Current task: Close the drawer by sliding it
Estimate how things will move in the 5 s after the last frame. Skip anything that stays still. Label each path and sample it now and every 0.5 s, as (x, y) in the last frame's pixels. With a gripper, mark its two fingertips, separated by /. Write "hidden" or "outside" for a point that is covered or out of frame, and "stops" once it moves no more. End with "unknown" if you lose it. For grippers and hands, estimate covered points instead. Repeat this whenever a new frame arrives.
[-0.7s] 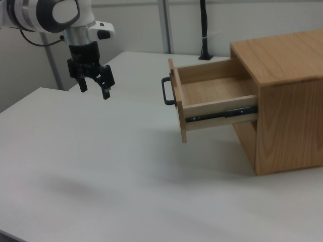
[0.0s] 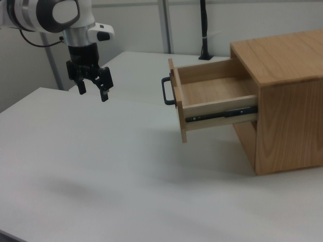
wooden drawer with black handle: (215, 96) (215, 96) (218, 95) (225, 94) (232, 93) (245, 91) (261, 89) (275, 87) (279, 86) stops
gripper: (105, 100)/(85, 94) (101, 101)/(91, 96) (108, 105)/(107, 102) (147, 106)/(146, 104) (179, 105)/(178, 102) (204, 104)/(203, 101) (222, 103)/(221, 99) (238, 102)/(237, 98) (246, 104)/(243, 99) (210, 106)/(204, 96) (141, 106)/(125, 100)

